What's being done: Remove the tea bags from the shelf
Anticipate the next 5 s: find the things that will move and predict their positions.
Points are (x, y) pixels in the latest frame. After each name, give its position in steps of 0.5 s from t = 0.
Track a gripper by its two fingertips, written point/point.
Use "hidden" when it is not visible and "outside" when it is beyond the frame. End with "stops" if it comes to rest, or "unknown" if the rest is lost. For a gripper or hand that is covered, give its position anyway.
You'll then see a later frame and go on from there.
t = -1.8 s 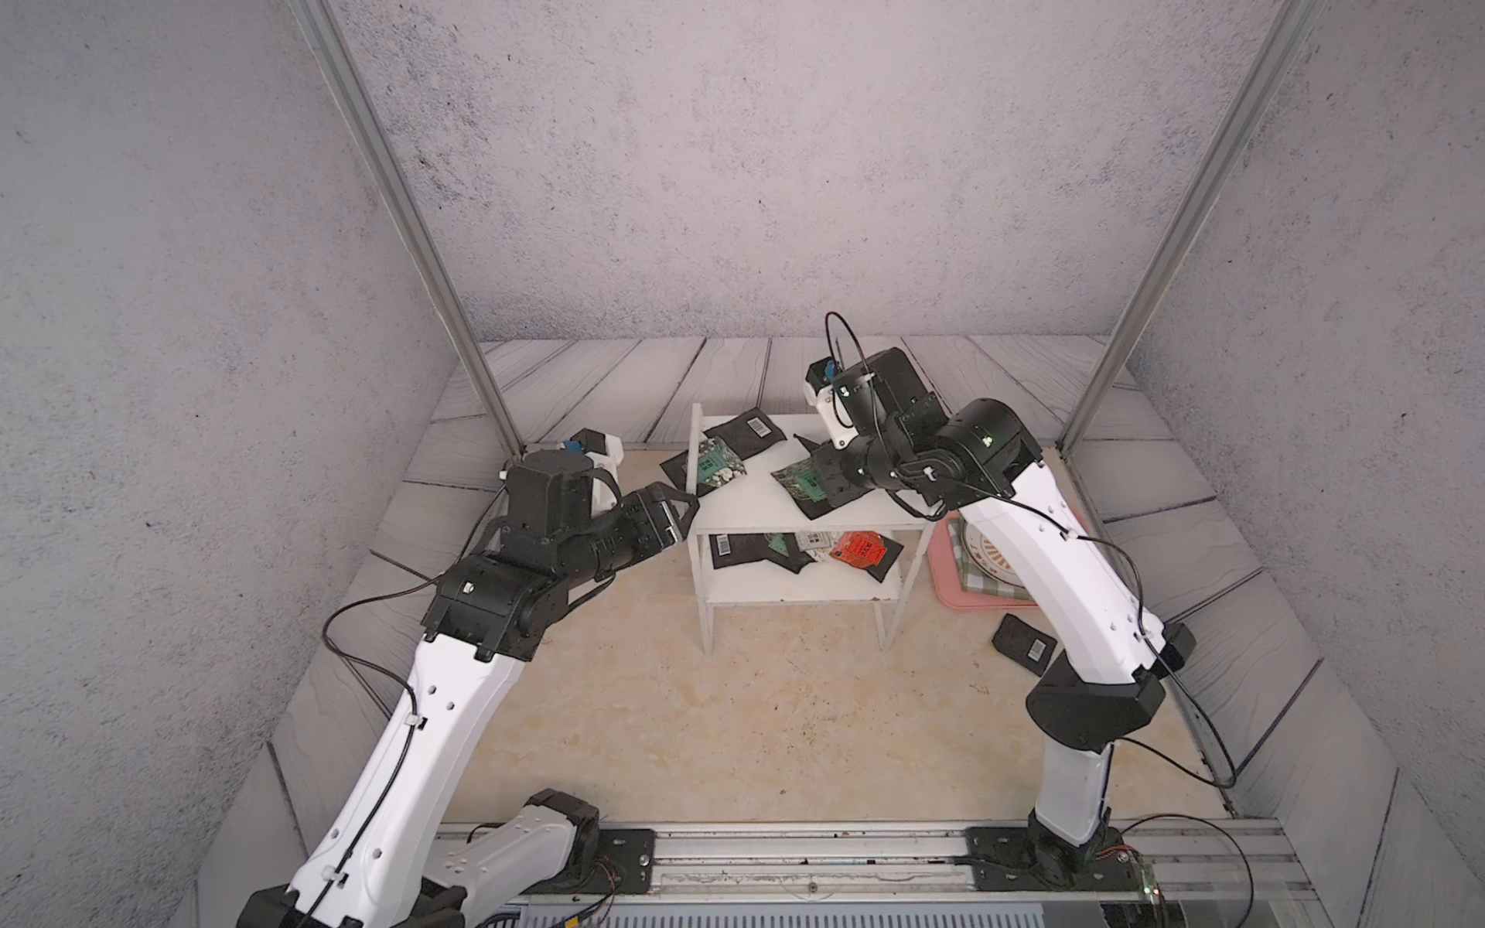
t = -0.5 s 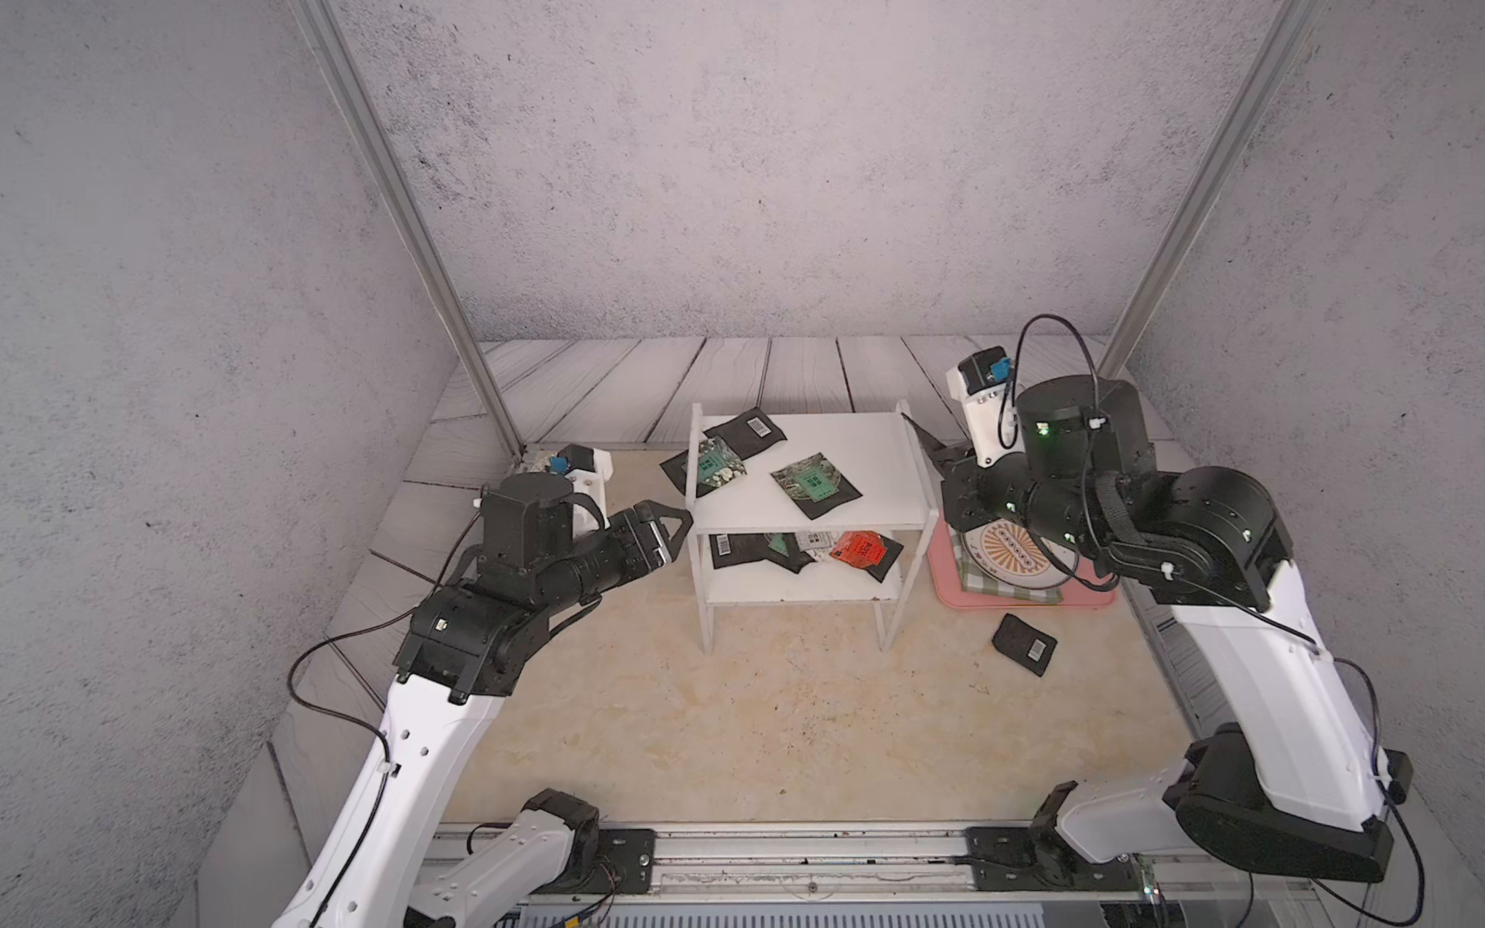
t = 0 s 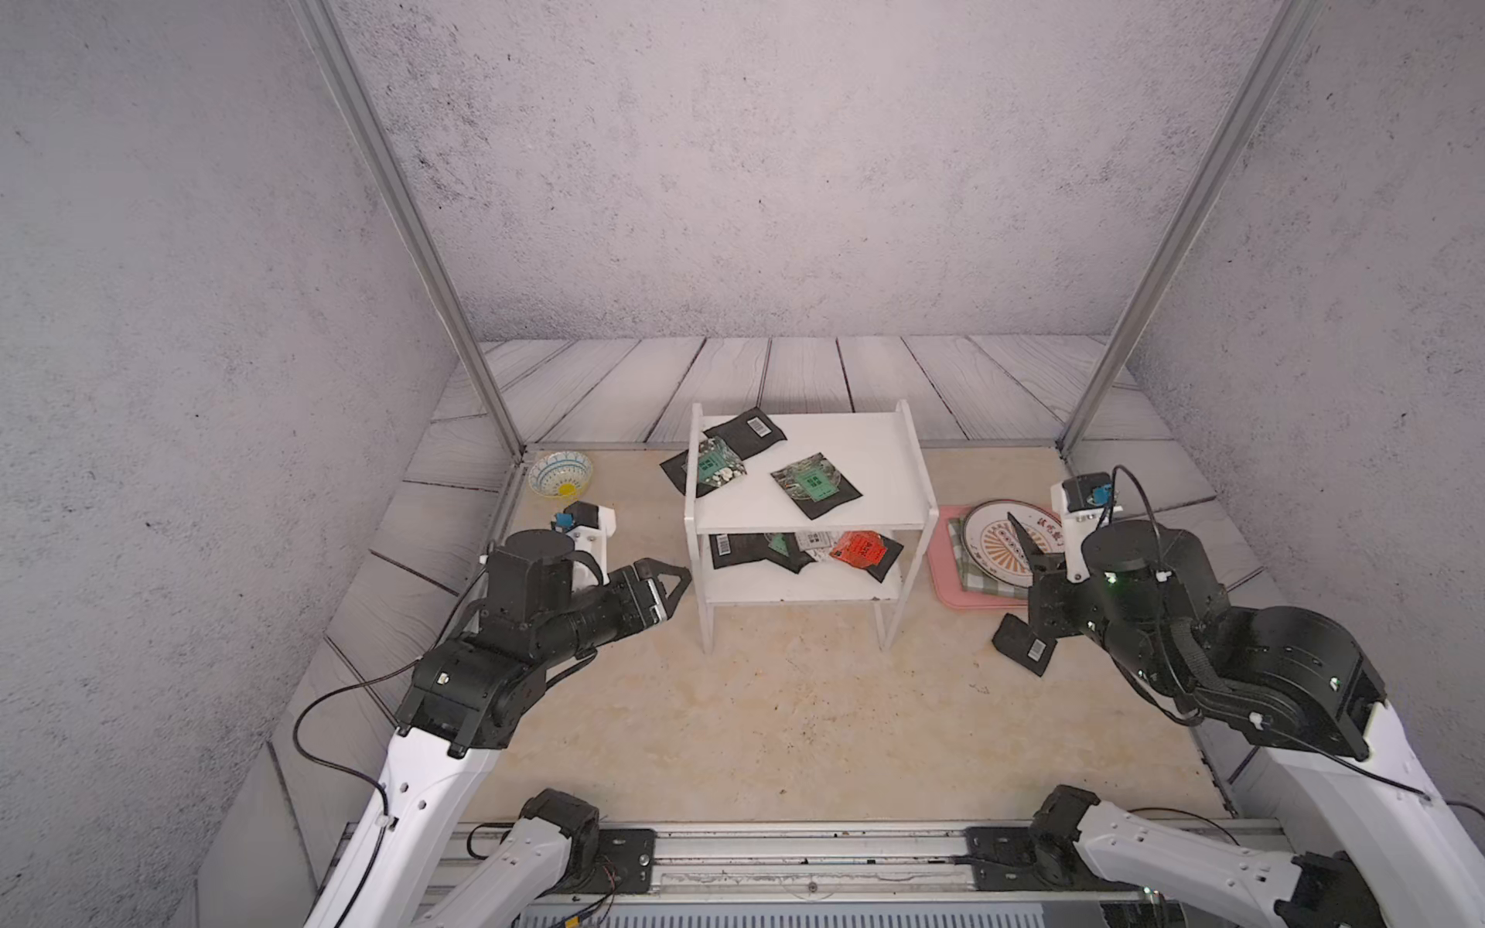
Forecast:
green patterned tea bag: (1028, 548) (1008, 588) (991, 615) (982, 621) (972, 626) (970, 634) stops
robot's left gripper: (655, 589)/(688, 575) (661, 640)/(692, 625) (669, 656)/(699, 641) (672, 656)/(703, 640) (675, 656)/(705, 641) (676, 655)/(706, 639) (676, 655)/(706, 638) (673, 633)/(705, 618) (658, 602)/(694, 586) (662, 572)/(699, 555) (667, 551)/(704, 534)
robot's right gripper: (1030, 560)/(1033, 559) (1022, 624)/(1025, 624) (993, 632)/(995, 633) (979, 625)/(981, 626) (968, 634)/(970, 635) (961, 634)/(976, 639) (962, 621)/(984, 628) (974, 587)/(1005, 596) (993, 551)/(1034, 560) (962, 523)/(1006, 523) (883, 495)/(926, 487)

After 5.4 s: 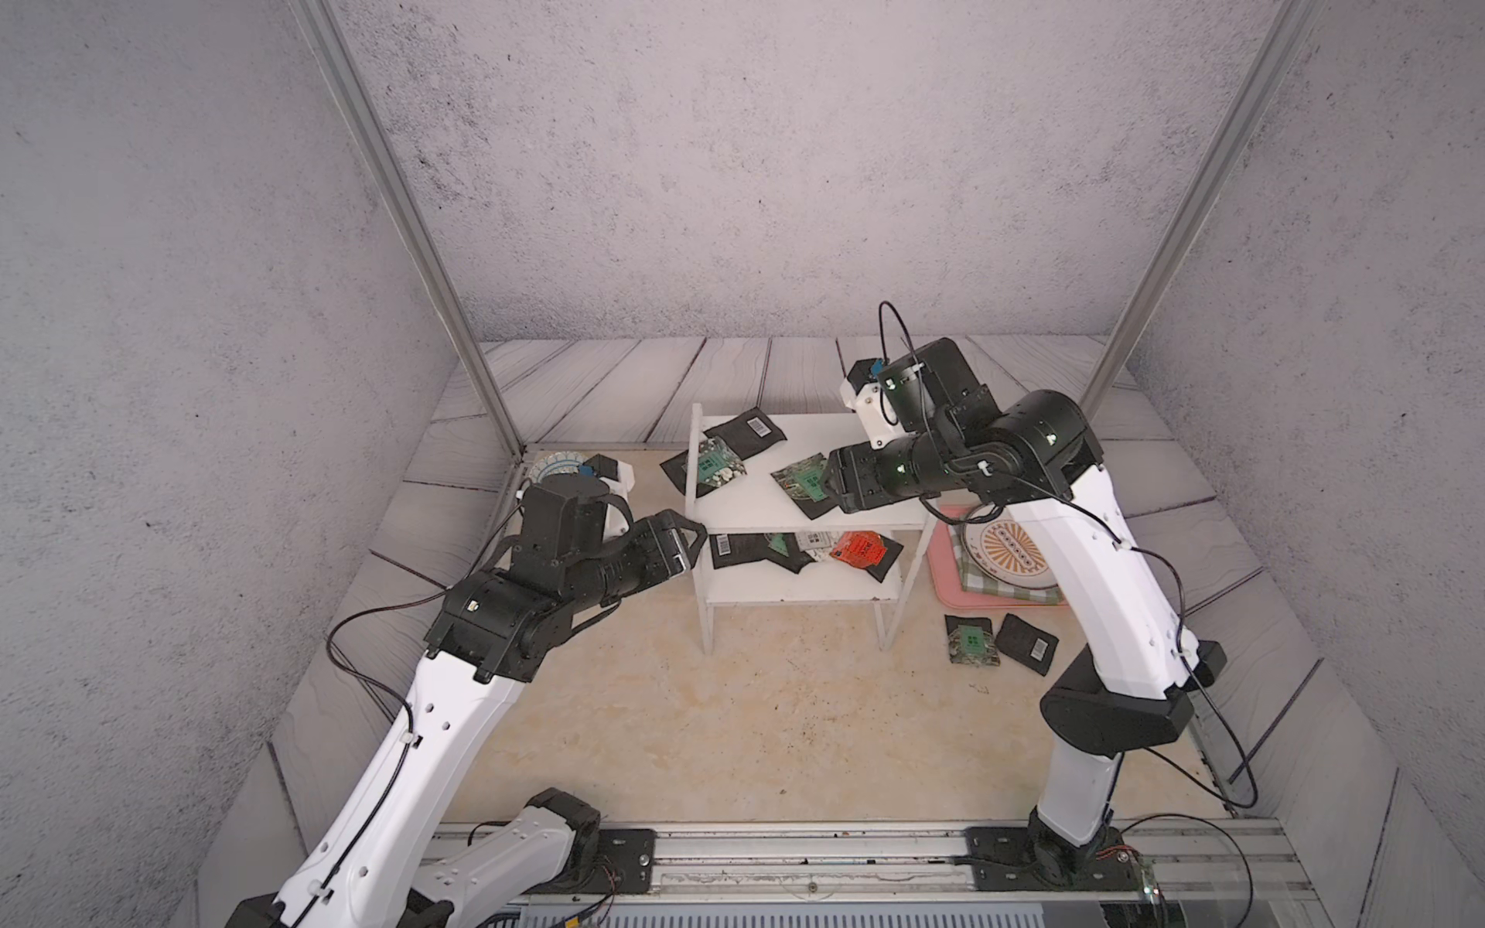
green patterned tea bag: (814, 485) (814, 485) (809, 483) (804, 479) (813, 472) (866, 495) (931, 526) (995, 557) hidden hidden hidden
robot's left gripper: (667, 549)/(704, 532) (669, 545)/(706, 528) (670, 547)/(706, 530) (671, 547)/(707, 530) (674, 548)/(709, 531) (673, 551)/(708, 534) (673, 569)/(707, 553) (675, 605)/(708, 590) (677, 622)/(710, 607) (678, 635)/(711, 620) (680, 635)/(712, 620)
robot's right gripper: (824, 484)/(867, 474) (794, 495)/(837, 481) (784, 495)/(823, 477) (796, 486)/(812, 478) (811, 485)/(816, 482) (829, 492)/(834, 490) (890, 505)/(895, 502) (998, 576)/(1003, 574) (1008, 641)/(1014, 642) (993, 675)/(999, 677) (989, 685)/(996, 687)

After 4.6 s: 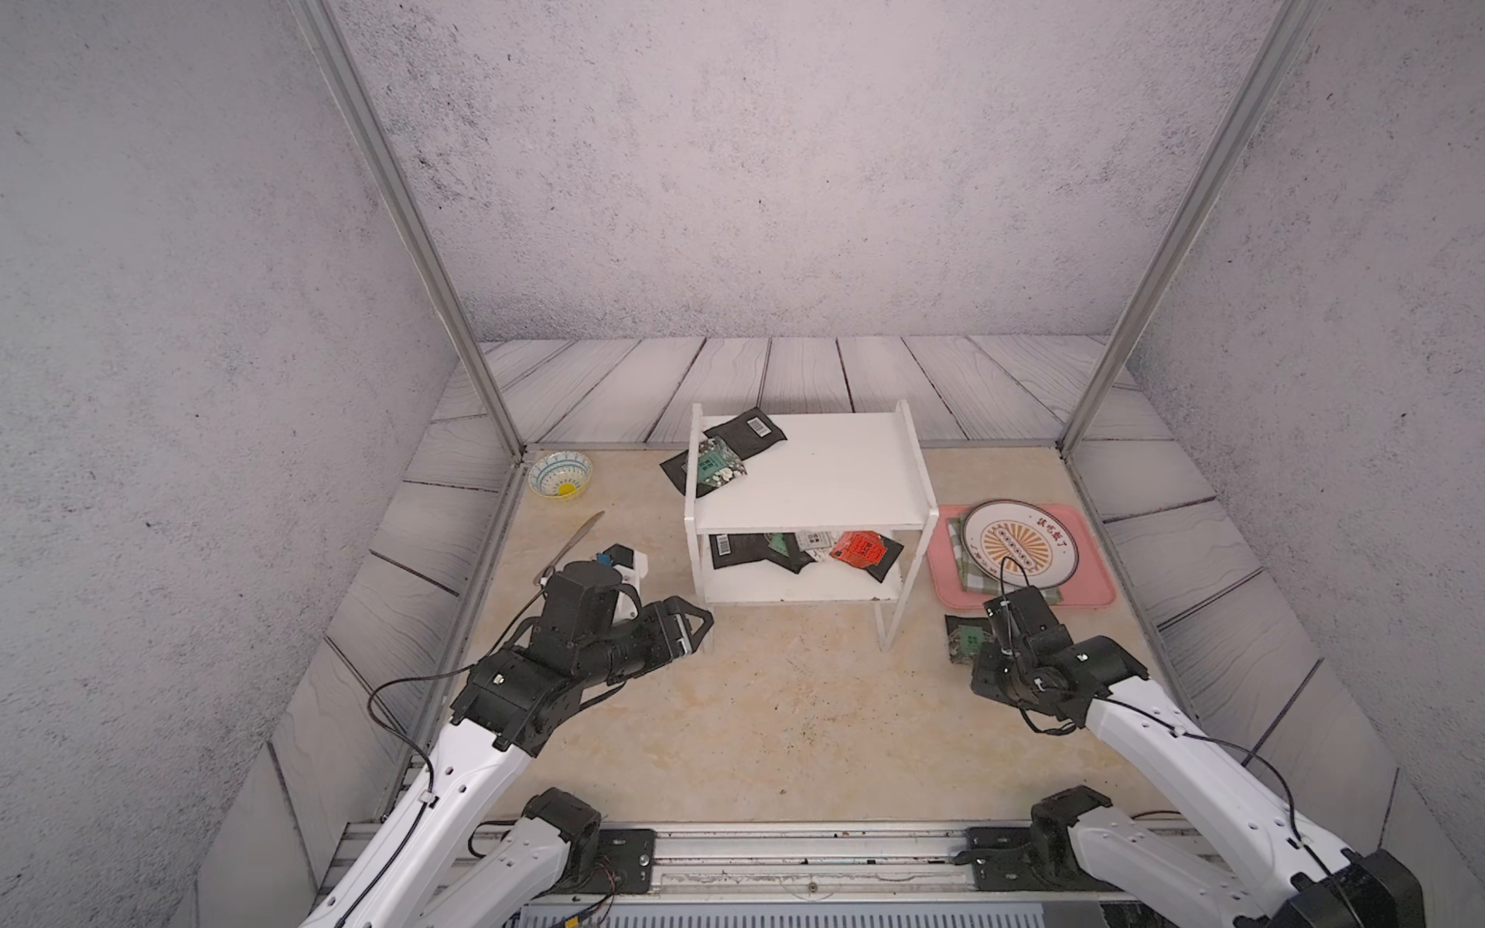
robot's left gripper: (679, 634)/(711, 619) (680, 635)/(712, 620) (680, 638)/(712, 623) (680, 639)/(712, 624) (681, 638)/(712, 623) (680, 636)/(712, 620) (678, 601)/(710, 586) (664, 554)/(699, 539) (633, 523)/(662, 500) (650, 487)/(674, 463) (660, 472)/(677, 453)
robot's right gripper: (991, 678)/(997, 680) (994, 686)/(1000, 689) (1023, 695)/(1031, 701) (1020, 684)/(1037, 696) (1014, 660)/(1040, 678) (1013, 637)/(1042, 655) (992, 587)/(1024, 598) (964, 521)/(991, 527) (932, 504)/(957, 508) (921, 503)/(945, 507) (917, 505)/(940, 509)

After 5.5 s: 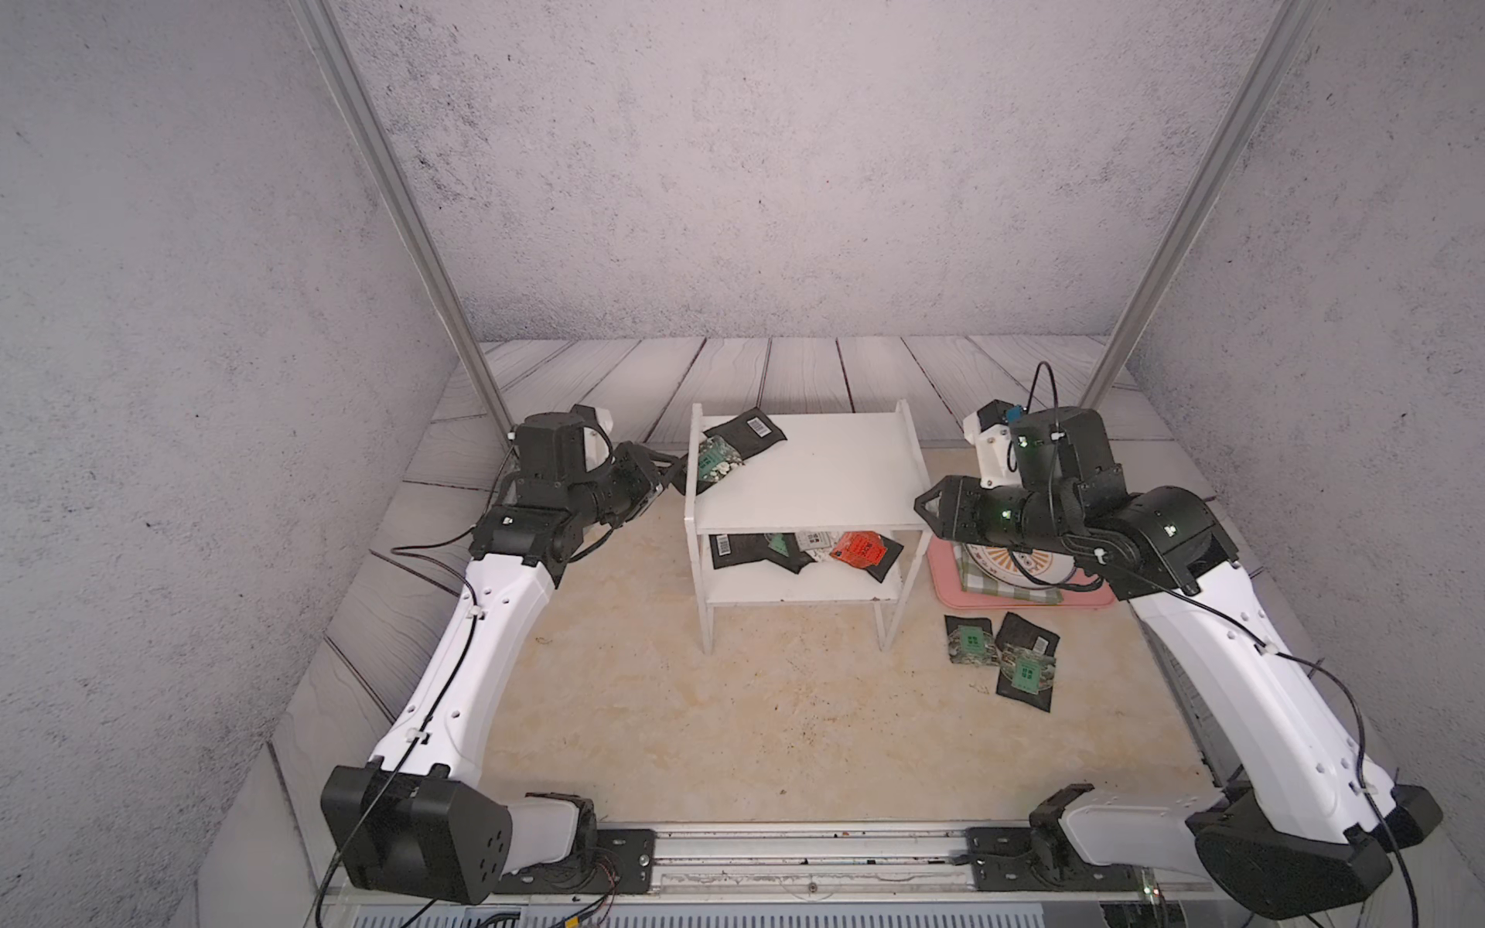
green patterned tea bag: (703, 464) (683, 482) (660, 505) (638, 533) (640, 615) (671, 666) (704, 683) (705, 691) stops
robot's left gripper: (670, 471)/(678, 461) (671, 465)/(672, 465) (630, 482)/(631, 481) (600, 525)/(601, 524) (614, 596)/(615, 596) (653, 642)/(654, 641) (693, 651)/(693, 651) (691, 664)/(691, 663) (672, 668)/(687, 658) (657, 640)/(677, 628) (639, 576)/(662, 562)

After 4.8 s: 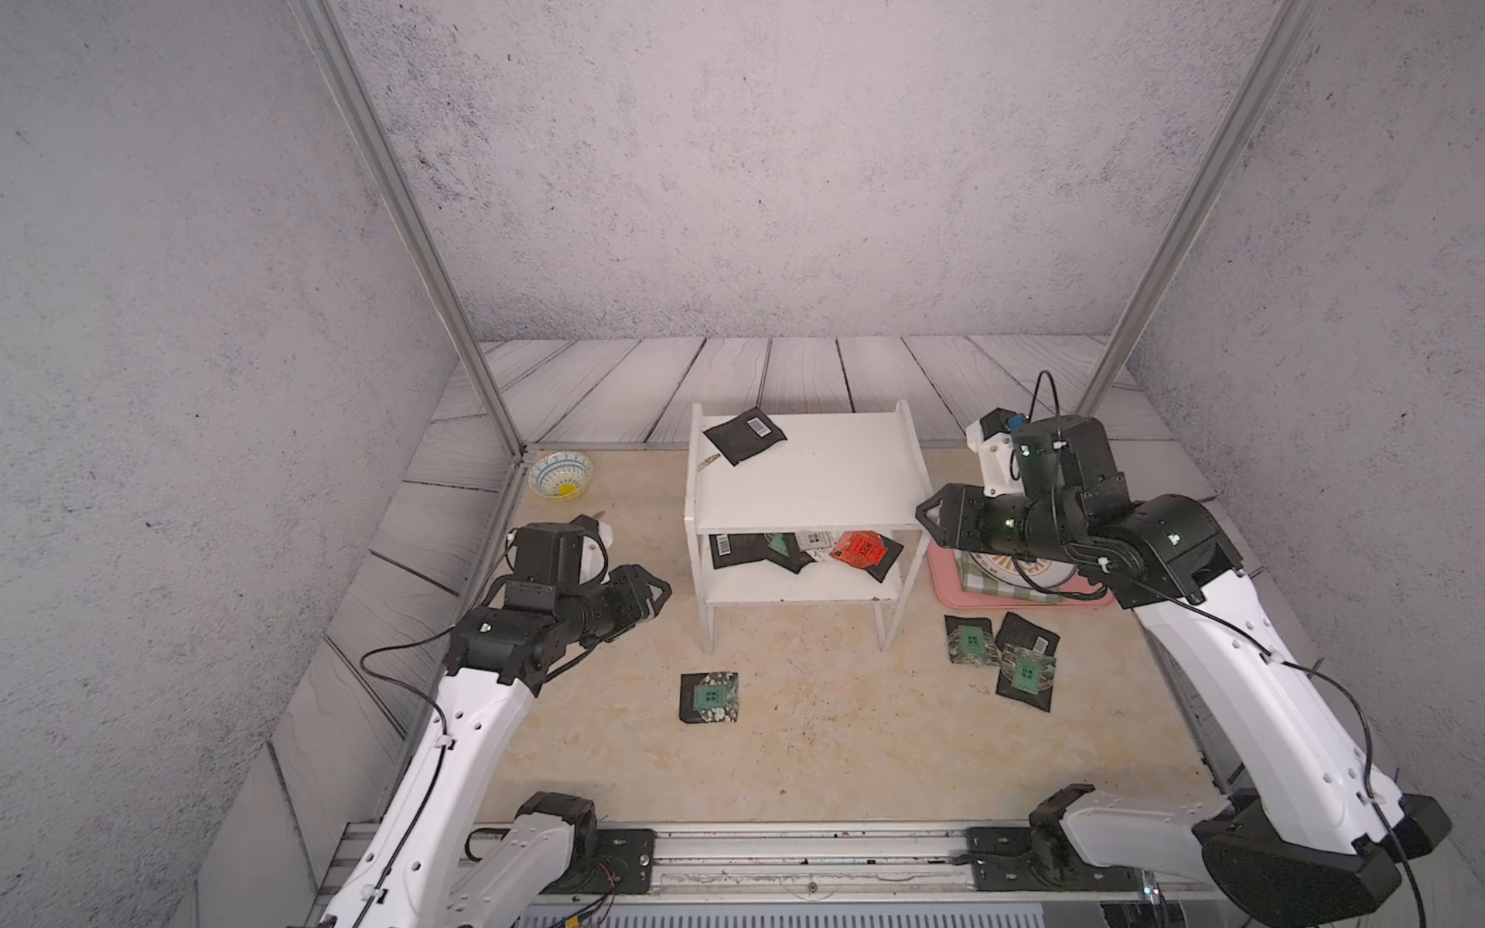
black tea bag with barcode: (745, 434) (745, 434) (745, 434) (745, 434) (744, 434) (741, 434) (739, 434) (744, 438) (763, 461) (794, 485) (814, 542)
robot's left gripper: (647, 602)/(669, 589) (633, 542)/(657, 527) (640, 506)/(663, 488) (648, 492)/(669, 473) (652, 500)/(673, 481) (655, 514)/(676, 496) (656, 519)/(677, 500) (654, 518)/(675, 500) (650, 521)/(670, 504) (646, 540)/(667, 524) (651, 578)/(672, 562)
robot's right gripper: (917, 513)/(946, 517) (922, 488)/(956, 491) (878, 481)/(911, 481) (809, 448)/(844, 449) (764, 437)/(801, 435) (742, 439)/(778, 429) (747, 436)/(769, 429) (760, 435)/(765, 433) (782, 453)/(783, 453) (821, 471)/(822, 471) (838, 538)/(839, 538)

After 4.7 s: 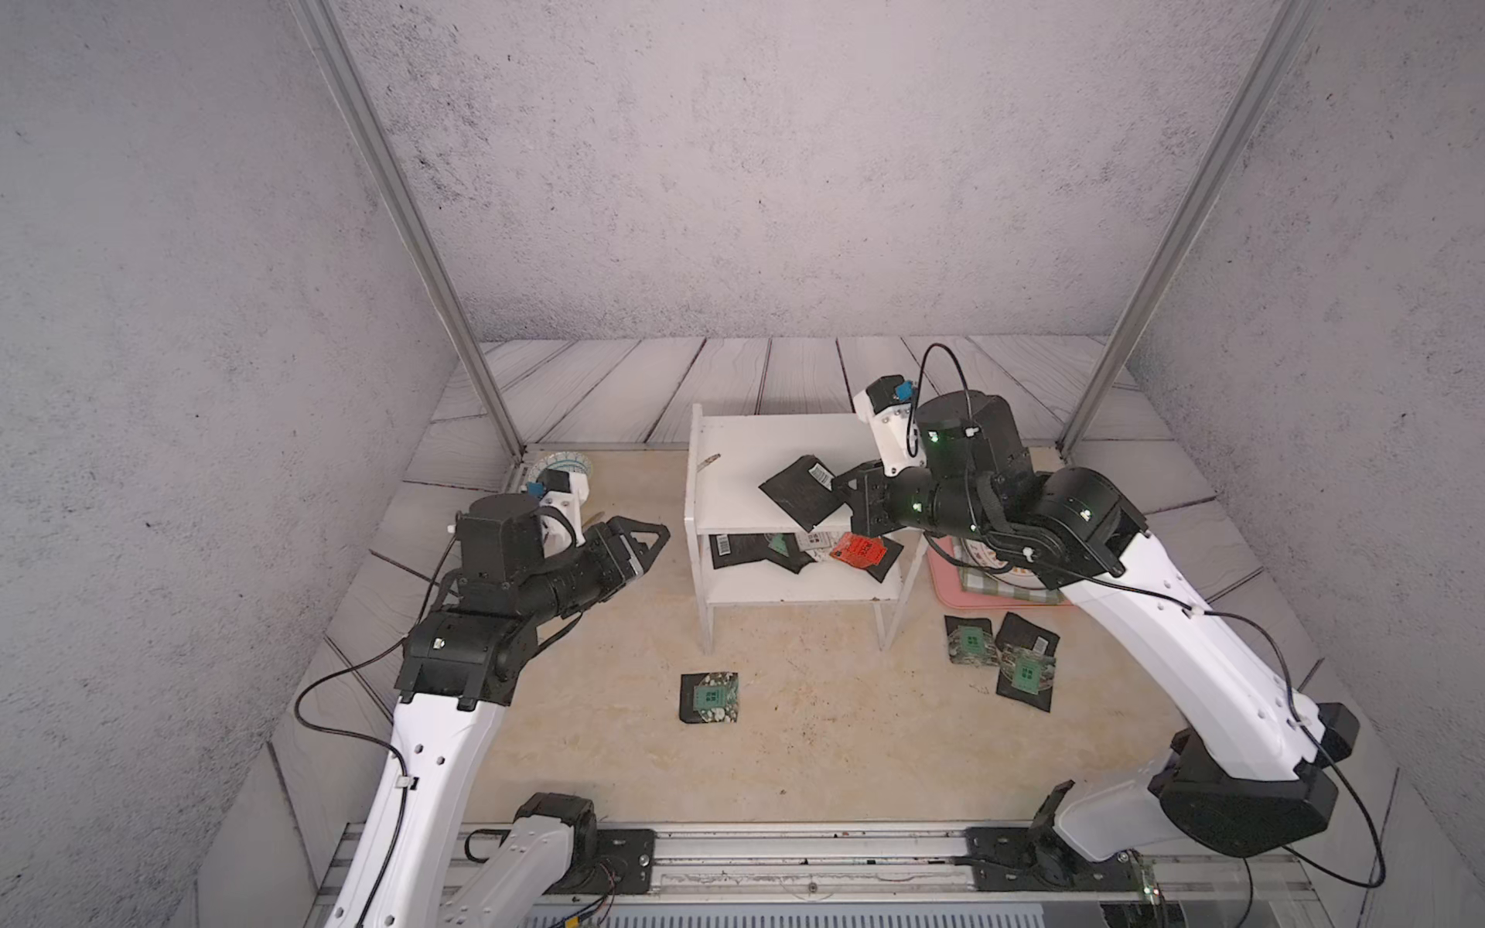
black tea bag with barcode: (805, 492) (818, 567) (820, 627) (808, 667) (793, 686) (780, 691) (770, 695) stops
robot's left gripper: (645, 548)/(666, 531) (655, 591)/(676, 576) (658, 633)/(680, 619) (657, 649)/(679, 634) (656, 655)/(679, 640) (656, 656)/(679, 640) (657, 655)/(679, 640) (656, 655)/(679, 640) (651, 643)/(674, 627) (648, 617)/(676, 596) (657, 575)/(685, 553)
robot's right gripper: (832, 486)/(833, 486) (846, 561)/(847, 561) (847, 622)/(847, 622) (834, 668)/(835, 668) (809, 680)/(810, 680) (798, 684)/(798, 684) (783, 687)/(795, 686) (792, 688)/(809, 686) (796, 675)/(813, 670) (830, 630)/(863, 619) (928, 546)/(971, 541)

